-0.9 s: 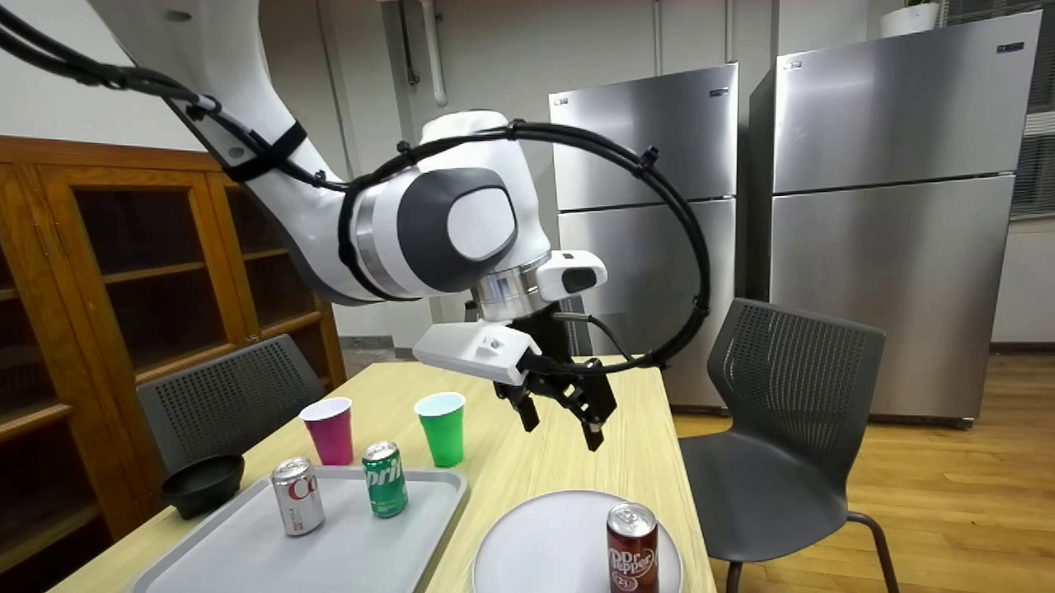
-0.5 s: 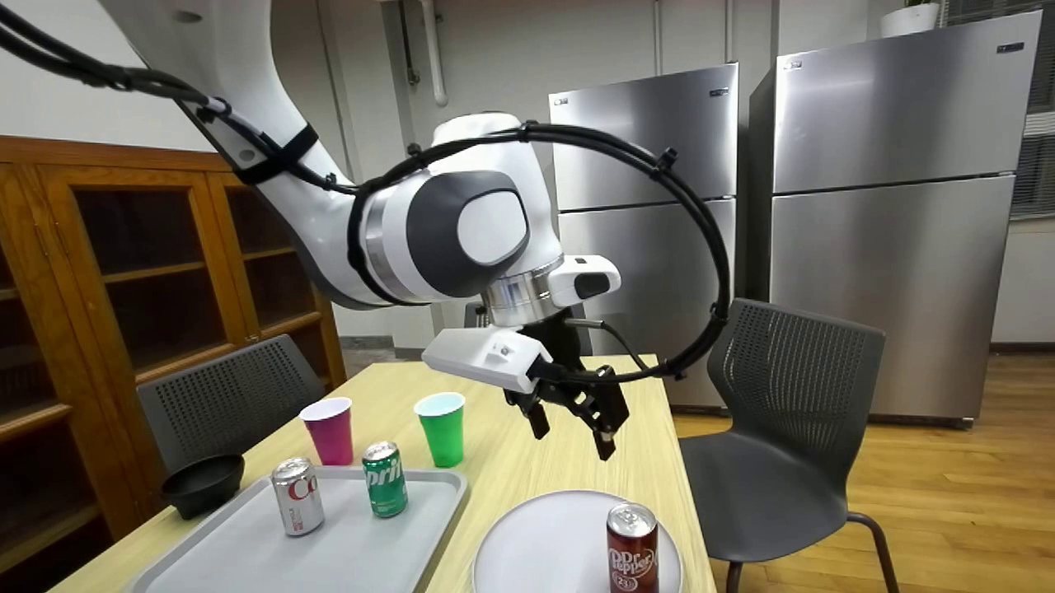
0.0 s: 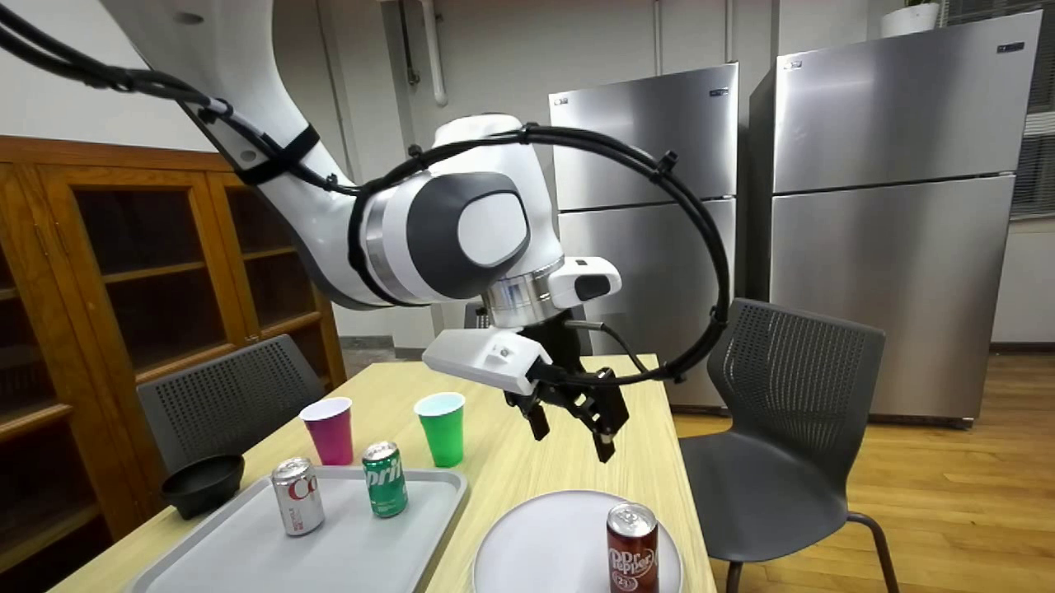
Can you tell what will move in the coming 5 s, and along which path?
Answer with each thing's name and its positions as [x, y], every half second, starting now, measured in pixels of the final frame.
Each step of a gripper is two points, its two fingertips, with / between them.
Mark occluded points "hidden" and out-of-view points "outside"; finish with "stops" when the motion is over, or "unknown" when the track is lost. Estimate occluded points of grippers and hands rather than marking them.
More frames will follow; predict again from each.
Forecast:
dark red Dr Pepper can: [633, 555] [633, 555] [633, 555] [633, 555] [633, 555] [633, 555] [633, 555] [631, 555] [608, 541] [563, 514] [518, 496]
gripper: [607, 455]/[544, 439] [632, 494]/[568, 468] [654, 528]/[591, 493] [665, 537]/[605, 500] [663, 542]/[606, 504] [663, 547]/[607, 509] [659, 558]/[607, 521] [648, 557]/[611, 530] [630, 539]/[591, 517] [586, 507]/[545, 491] [531, 491]/[491, 478]

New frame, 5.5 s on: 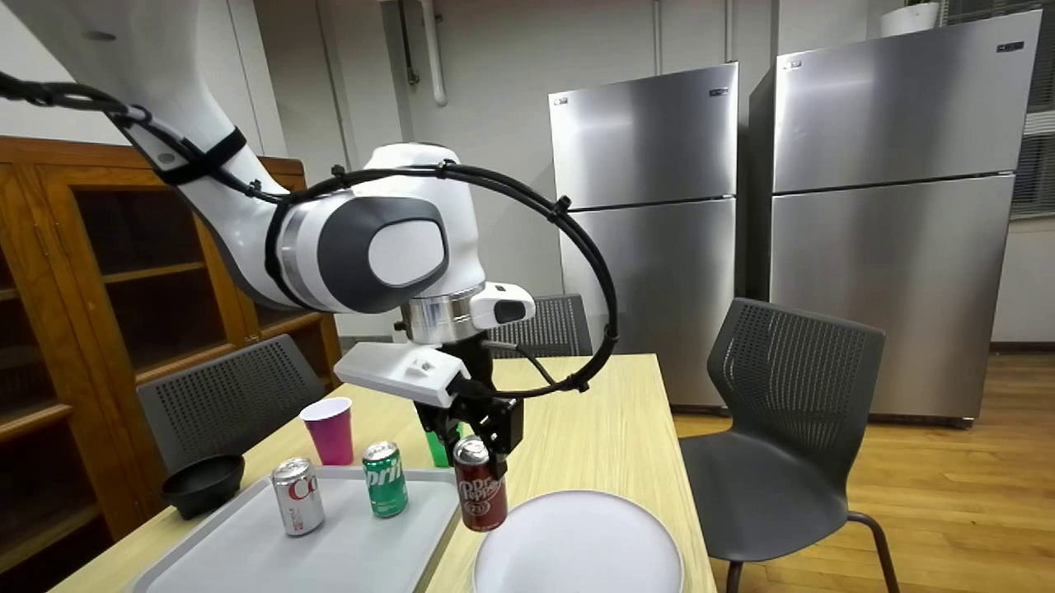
dark red Dr Pepper can: [480, 484] [439, 474] [389, 471] [358, 484] [338, 500] [333, 519] [340, 529] stops
gripper: [500, 474]/[459, 464] [459, 462]/[419, 456] [411, 455]/[368, 455] [374, 461]/[330, 465] [355, 484]/[310, 489] [351, 501]/[309, 507] [355, 507]/[313, 515] [363, 500]/[302, 512] [370, 473]/[311, 483] [379, 444]/[321, 449] [395, 403]/[338, 406]

